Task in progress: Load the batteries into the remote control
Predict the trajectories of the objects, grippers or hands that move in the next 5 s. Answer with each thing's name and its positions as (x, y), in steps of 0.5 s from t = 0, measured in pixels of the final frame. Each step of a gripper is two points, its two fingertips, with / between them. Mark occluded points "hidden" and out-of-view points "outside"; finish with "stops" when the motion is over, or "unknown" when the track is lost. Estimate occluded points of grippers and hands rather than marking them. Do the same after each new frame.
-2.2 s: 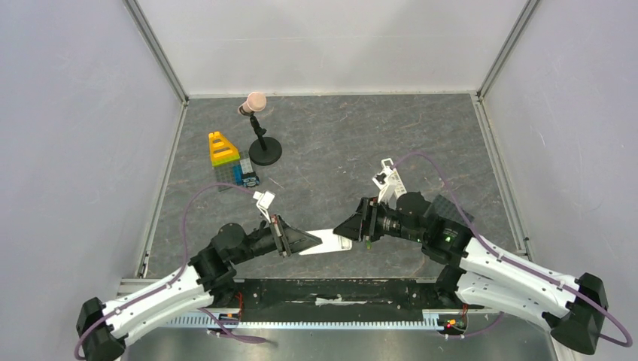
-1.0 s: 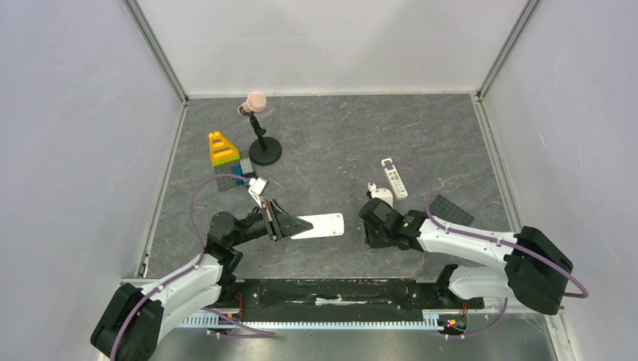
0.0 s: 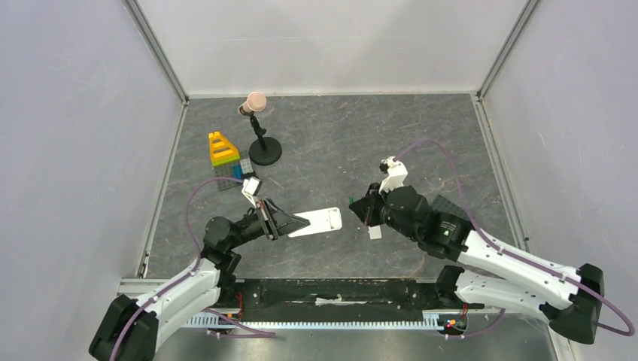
white remote control: (311, 222) (306, 218) (304, 216) (304, 214) (304, 213) (303, 212) (301, 211) (300, 212) stops
green battery: (352, 201) (331, 201) (323, 201) (323, 201) (324, 202) (323, 202) (319, 201) (316, 202) (317, 206) stops
left gripper: (310, 222)/(306, 225) (306, 217)/(303, 221) (305, 215)/(301, 219) (305, 214)/(301, 218) (304, 213)/(300, 217) (302, 212)/(298, 216) (298, 212)/(295, 216) (296, 214)/(293, 218) stops
right gripper: (349, 205)/(353, 203) (330, 205)/(333, 203) (322, 205)/(325, 203) (321, 207)/(325, 205) (321, 209)/(325, 207) (320, 209)/(323, 208) (312, 207)/(315, 206) (307, 202)/(311, 202) (308, 196)/(312, 197) stops

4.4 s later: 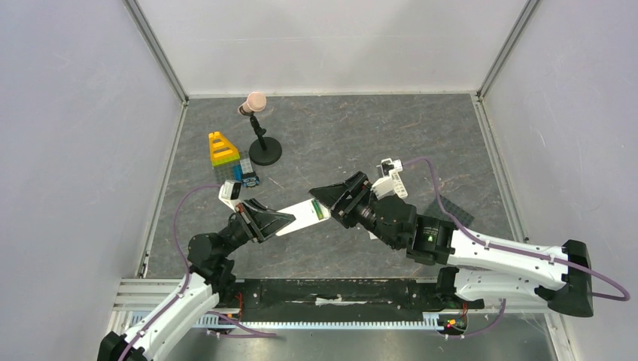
right gripper: (309, 190)/(313, 193) (307, 192)/(311, 195) (307, 195)/(311, 197) (307, 194)/(311, 196) (306, 192)/(310, 195) (309, 193)/(312, 196) (310, 193)/(313, 196) (310, 194)/(313, 197) (311, 203)/(314, 205) (308, 205)/(312, 207) (304, 199)/(308, 201)

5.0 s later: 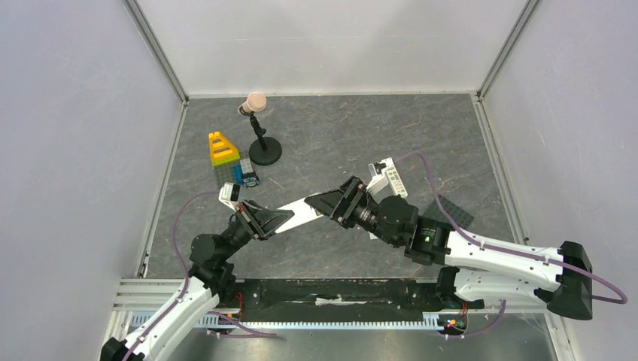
white remote control: (298, 213) (298, 213) (297, 213) (296, 212) (296, 212) (298, 214) (298, 217) (297, 219) (297, 218) (285, 209) (247, 196)
green battery: hidden hidden (315, 207) (313, 205) (313, 205) (315, 207) (317, 212) (316, 215) (315, 213) (301, 200) (260, 185)
left gripper: (294, 213)/(290, 217) (293, 213)/(290, 217) (292, 213)/(289, 216) (291, 212)/(288, 216) (291, 212)/(288, 216) (294, 214)/(290, 218) (295, 218)/(291, 222) (294, 220)/(290, 224) (292, 219)/(288, 223) (281, 210)/(277, 214) (246, 197)/(242, 202)
right gripper: (304, 199)/(308, 201) (306, 199)/(309, 201) (308, 198)/(311, 200) (308, 199)/(311, 201) (308, 201)/(311, 203) (307, 203)/(310, 205) (309, 204)/(312, 206) (309, 205)/(312, 208) (311, 204)/(314, 207) (322, 200)/(325, 203) (312, 199)/(317, 204)

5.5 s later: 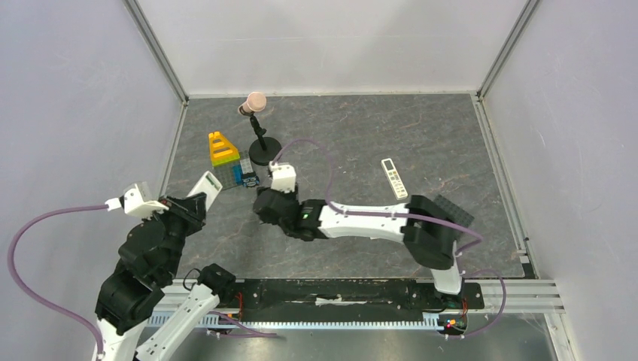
white remote control: (200, 196) (192, 201) (189, 204) (192, 205) (211, 210) (255, 221) (294, 232) (297, 237) (299, 240) stops
green battery: (211, 182) (204, 187) (201, 190) (204, 191) (225, 197) (272, 214) (315, 233) (318, 240) (319, 246) (318, 249) (319, 252)
dark battery: hidden hidden hidden hidden hidden hidden (353, 195) (351, 209) (350, 216) hidden (359, 242)
left gripper: (205, 194)/(200, 199) (197, 199)/(192, 204) (194, 202)/(189, 207) (196, 203)/(192, 208) (216, 207)/(211, 212) (257, 220)/(253, 224) (295, 233)/(291, 236) (298, 237)/(294, 240) (300, 240)/(295, 243) stops
right gripper: (256, 207)/(263, 215) (239, 217)/(251, 220) (239, 217)/(251, 220) (244, 212)/(254, 215) (270, 212)/(275, 215) (315, 203)/(319, 204) (352, 198)/(355, 197) (349, 212)/(352, 211) (350, 225)/(353, 225) (353, 237)/(358, 240) (344, 230)/(352, 240)

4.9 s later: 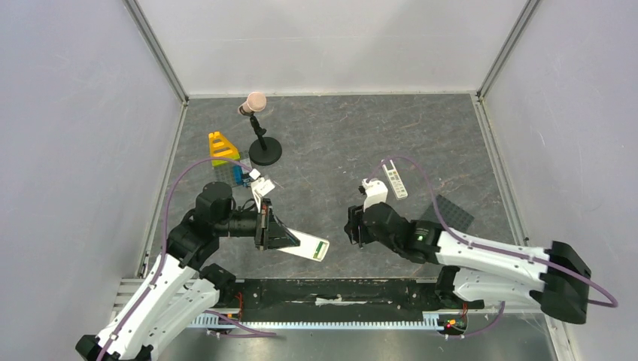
white remote control: (299, 243) (303, 254) (301, 254) (300, 250) (298, 232) (294, 210) (293, 206) (300, 211) (301, 213) stops
green battery: (319, 250) (319, 262) (318, 264) (315, 262) (310, 248) (303, 230) (300, 226) (304, 229) stops
left gripper: (300, 243)/(296, 245) (300, 252)/(296, 253) (300, 253)/(296, 253) (300, 253)/(293, 241) (303, 234)/(294, 227) (304, 209)/(295, 213) (303, 205)/(296, 209) (308, 210)/(300, 213) (309, 212)/(301, 214) stops
right gripper: (346, 228)/(353, 242) (327, 240)/(342, 219) (315, 263)/(320, 240) (310, 261)/(316, 247) (305, 246)/(310, 242) (299, 226)/(304, 228) (297, 222)/(302, 224) (333, 233)/(341, 243) (350, 238)/(359, 249) (354, 240)/(362, 249) (348, 239)/(354, 244)

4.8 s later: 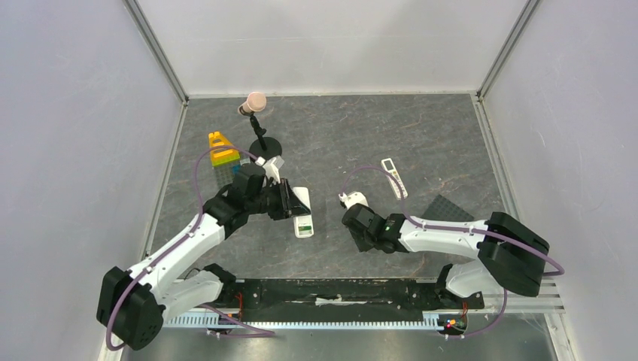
white remote control: (302, 211) (307, 216) (312, 221) (311, 226) stops
green battery: (305, 228) (307, 233) (310, 238) (309, 244) stops
dark battery: hidden hidden (326, 231) (313, 240) (305, 244) hidden hidden hidden hidden hidden (309, 244)
left gripper: (311, 211)/(303, 212) (316, 217)/(308, 216) (321, 222)/(313, 220) (320, 227)/(312, 224) stops
right gripper: (355, 240)/(362, 248) (340, 237)/(345, 239) (325, 234)/(328, 230) (311, 242)/(315, 239) (302, 246)/(306, 243) (300, 250)/(304, 246) (302, 251)/(305, 247) (303, 252)/(306, 247) (301, 254)/(304, 248) (301, 256)/(304, 247) (304, 259)/(314, 239)

